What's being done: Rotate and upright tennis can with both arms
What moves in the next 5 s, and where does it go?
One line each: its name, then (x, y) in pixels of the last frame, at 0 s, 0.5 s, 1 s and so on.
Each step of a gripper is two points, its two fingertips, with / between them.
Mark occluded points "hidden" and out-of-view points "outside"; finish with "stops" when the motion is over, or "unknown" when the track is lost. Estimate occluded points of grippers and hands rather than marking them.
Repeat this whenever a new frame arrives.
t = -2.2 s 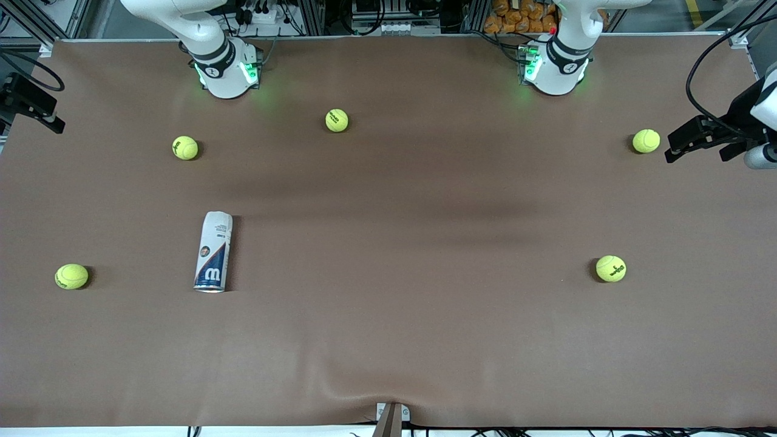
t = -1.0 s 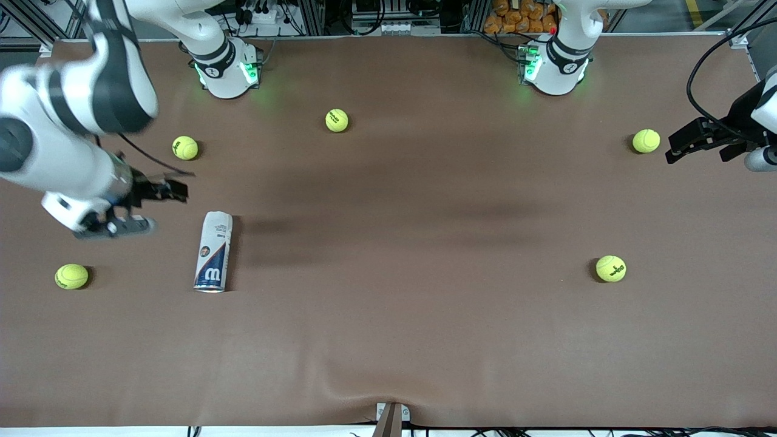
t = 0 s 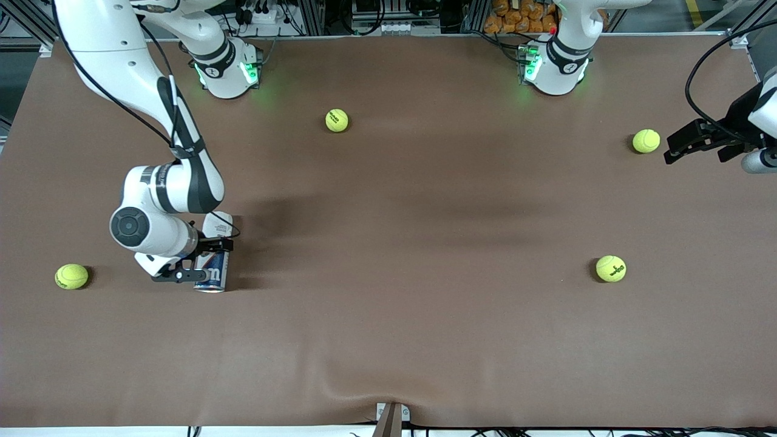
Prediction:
white and blue tennis ball can: (214, 251) (214, 251) (223, 260) (274, 255) (365, 232) (409, 221) (416, 229) (422, 236) (422, 245) stops
robot's left gripper: (668, 160)/(717, 158) (666, 159)/(715, 157) (665, 159)/(715, 157) (663, 159)/(712, 157) (661, 162)/(710, 160) (659, 164)/(708, 162) (657, 166)/(705, 164) (643, 172)/(688, 170) (613, 192)/(648, 190) (596, 208)/(625, 204) (573, 225)/(591, 220)
robot's right gripper: (192, 249)/(225, 248) (198, 251)/(228, 250) (206, 260)/(231, 258) (259, 261)/(286, 249) (362, 243)/(376, 224) (413, 231)/(414, 212) (420, 234)/(419, 211) (429, 238)/(429, 214) (427, 230)/(431, 204) (306, 259)/(335, 228) (66, 254)/(120, 229)

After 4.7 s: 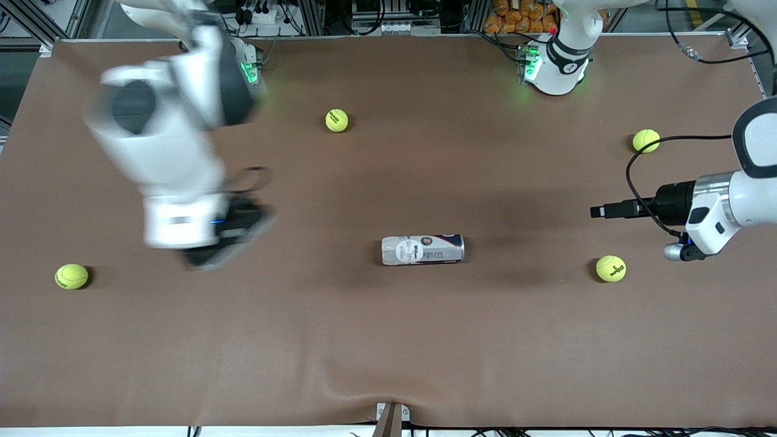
white and blue tennis ball can: (422, 249) (422, 248) (422, 245) (422, 244) (422, 245) (422, 245) (422, 245) (422, 245) (422, 245) (417, 245) (407, 244)
robot's left gripper: (592, 213)/(618, 209) (556, 234)/(568, 229) (538, 240)/(546, 235) (509, 233)/(517, 230) (478, 237)/(489, 236) (473, 240)/(485, 244) (465, 241)/(476, 244) (455, 243)/(464, 245) (448, 245)/(454, 247) (447, 247)/(448, 247) (434, 248)/(435, 248)
robot's right gripper: (214, 266)/(253, 235) (13, 237)/(70, 218) outside/(49, 201) outside/(44, 165) outside/(44, 132) (16, 128)/(67, 129) (18, 121)/(69, 122) stops

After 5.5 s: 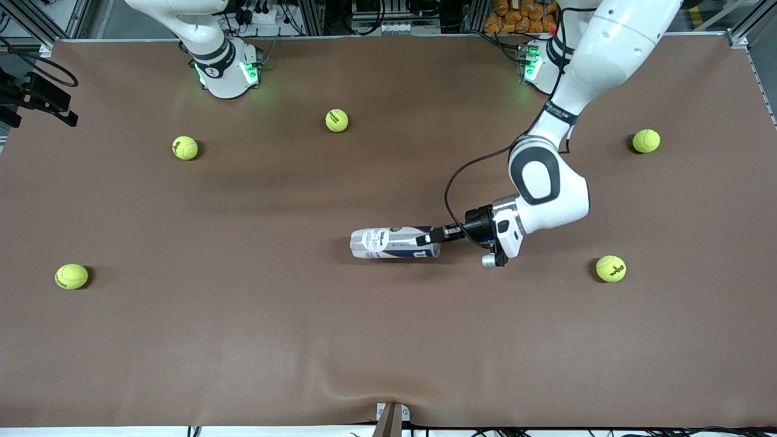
white and blue tennis ball can: (396, 243) (401, 231) (401, 216) (405, 206) stops
robot's left gripper: (417, 243)/(418, 243) (414, 228)/(415, 228) (396, 209)/(398, 208) (403, 201)/(405, 200) (398, 198)/(400, 197) (401, 193)/(403, 192) (399, 198)/(401, 197) (392, 197)/(397, 195) (385, 199)/(402, 192) (373, 201)/(408, 188) (411, 207)/(449, 193)

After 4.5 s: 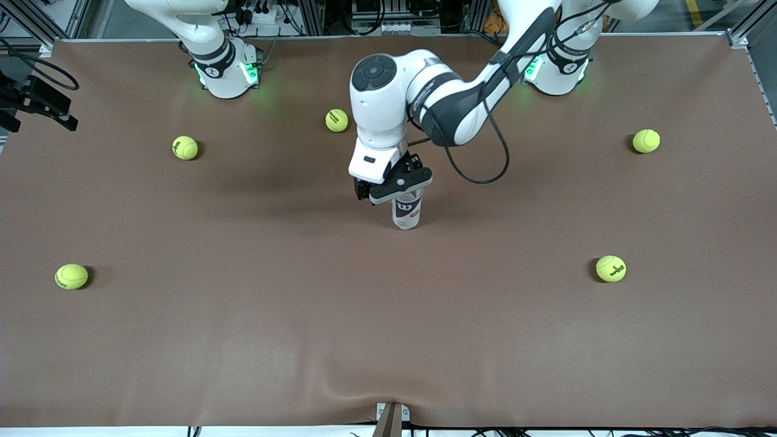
robot's left gripper: (374, 201)/(408, 188) (415, 208)/(453, 194) (496, 214)/(539, 199) (578, 231)/(623, 219) (611, 223)/(655, 210) (606, 193)/(649, 181) (622, 194)/(666, 183) (638, 195)/(683, 187) (696, 181)/(747, 174) (701, 158)/(755, 151) (691, 157)/(743, 153)

